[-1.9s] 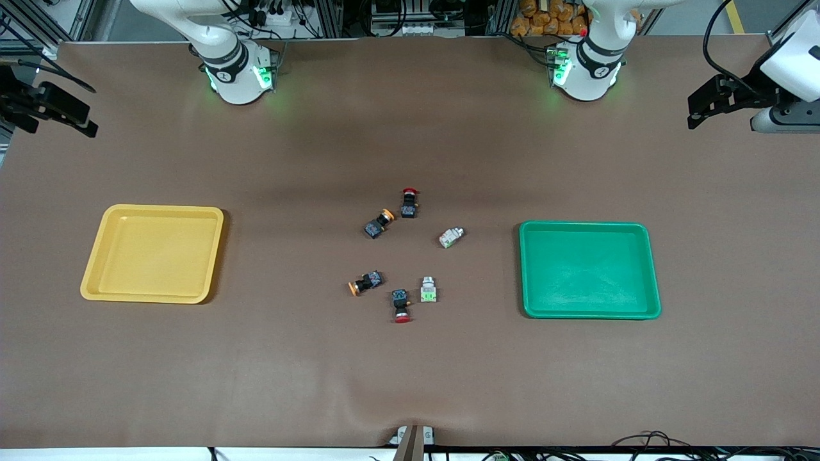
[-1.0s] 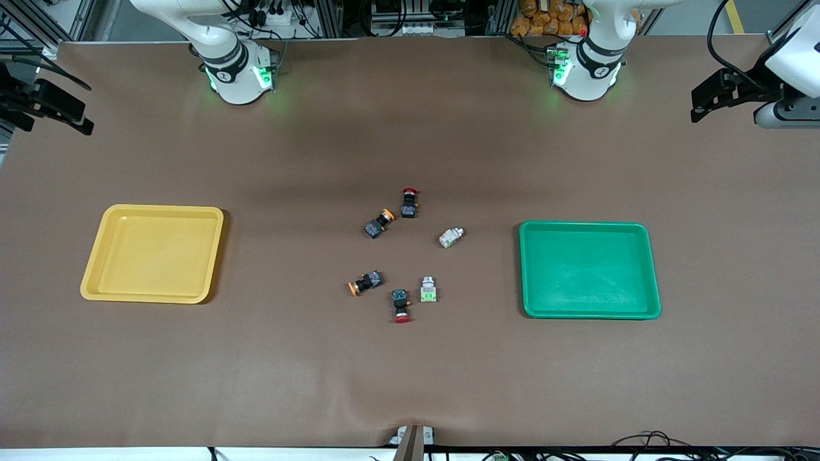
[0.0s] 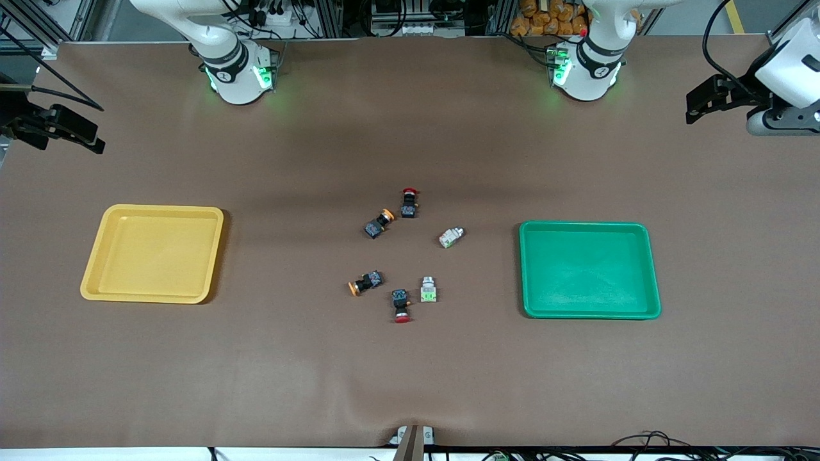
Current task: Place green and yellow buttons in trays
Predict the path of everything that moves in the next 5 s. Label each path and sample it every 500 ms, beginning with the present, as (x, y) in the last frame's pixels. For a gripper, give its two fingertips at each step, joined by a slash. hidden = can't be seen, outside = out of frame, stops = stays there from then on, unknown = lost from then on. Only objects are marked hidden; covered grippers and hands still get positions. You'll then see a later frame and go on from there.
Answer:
white green-capped button: (451, 237) (451, 237) (451, 237) (451, 237) hidden hidden hidden hidden hidden (575, 268) (575, 268)
robot's left gripper: (689, 121)/(744, 121) (622, 164)/(671, 168) (501, 218)/(540, 214) (451, 241)/(482, 228) (440, 242)/(468, 227) (439, 242)/(464, 227) (469, 256)/(489, 244) (560, 271)/(581, 259) (524, 268)/(555, 251) (450, 282)/(481, 269) (422, 301)/(453, 292)
robot's right gripper: (50, 145)/(102, 149) (50, 148)/(102, 151) (50, 149)/(102, 153) (58, 163)/(110, 167) (96, 178)/(141, 190) (152, 190)/(189, 213) (216, 198)/(244, 228) (272, 200)/(293, 232) (327, 211)/(344, 242) (351, 218)/(367, 246) (362, 217)/(376, 242)

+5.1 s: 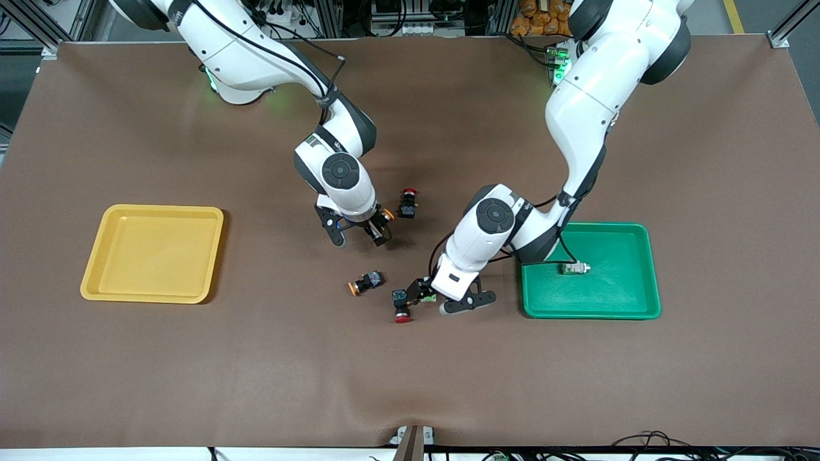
white green-capped button: (428, 289) (428, 289) (428, 289) (434, 294) (516, 295) (551, 263) (592, 268) (609, 271) stops
black yellow-capped button: (379, 224) (379, 224) (339, 220) (271, 220) (192, 219) (133, 221) (138, 240) stops
robot's left gripper: (416, 302)/(448, 294) (419, 303)/(449, 298) (415, 298)/(441, 295) (427, 303)/(441, 301) (510, 306)/(525, 302) (546, 274)/(561, 269) (578, 280)/(592, 274) (613, 282)/(627, 276) (610, 286)/(641, 275) (667, 268)/(712, 258) (702, 220)/(756, 216)
robot's right gripper: (364, 216)/(378, 240) (367, 224)/(374, 235) (325, 220)/(335, 231) (259, 224)/(272, 234) (182, 226)/(197, 232) (122, 229)/(138, 232) (138, 252)/(152, 251) (129, 252)/(148, 250) (114, 245)/(144, 240) (122, 230)/(151, 235) (164, 231)/(193, 246)

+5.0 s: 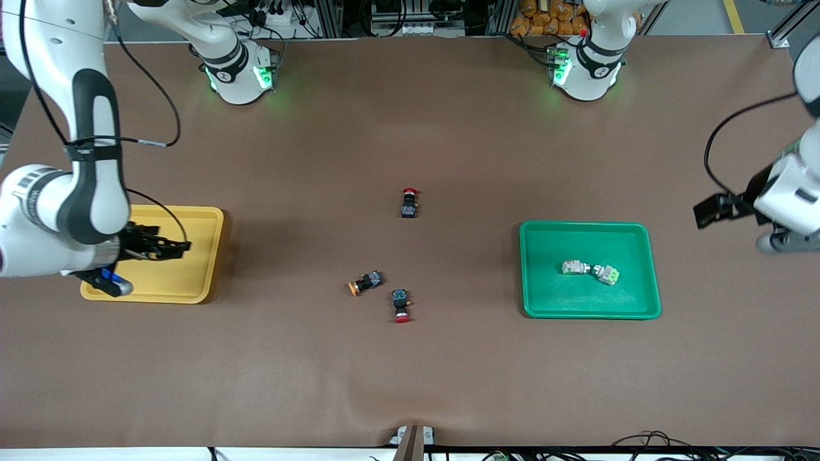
black yellow-capped button: (365, 283) (365, 283) (365, 283) (365, 283) (365, 283) (364, 283) (338, 274) (298, 259) (247, 246) (209, 240) (191, 242)
robot's left gripper: (701, 225)/(756, 220) (716, 190)/(774, 187) (712, 170)/(771, 166) stops
robot's right gripper: (160, 231)/(189, 245) (223, 241)/(244, 268) (287, 253)/(300, 285) (320, 274)/(329, 307) (346, 276)/(355, 308) (359, 279)/(365, 296) (338, 271)/(343, 282) (285, 261)/(293, 270) (243, 248)/(253, 254) (185, 242)/(195, 246) (170, 247)/(180, 251)

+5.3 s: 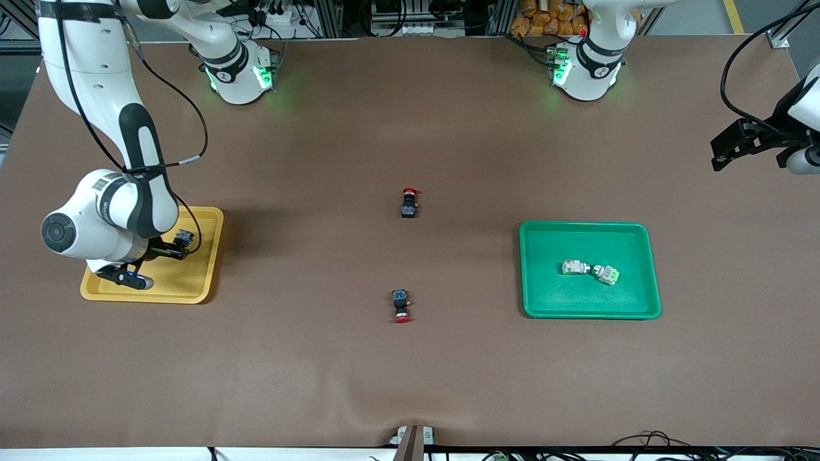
robot's right gripper: (174, 249)/(185, 252) (171, 250)/(190, 256) (154, 248)/(184, 256) (144, 231)/(179, 240) (86, 214)/(127, 221) (41, 182)/(92, 186) (18, 132)/(70, 141) (35, 136)/(85, 143) (24, 137)/(77, 145) (26, 134)/(80, 142) (31, 135)/(85, 142)

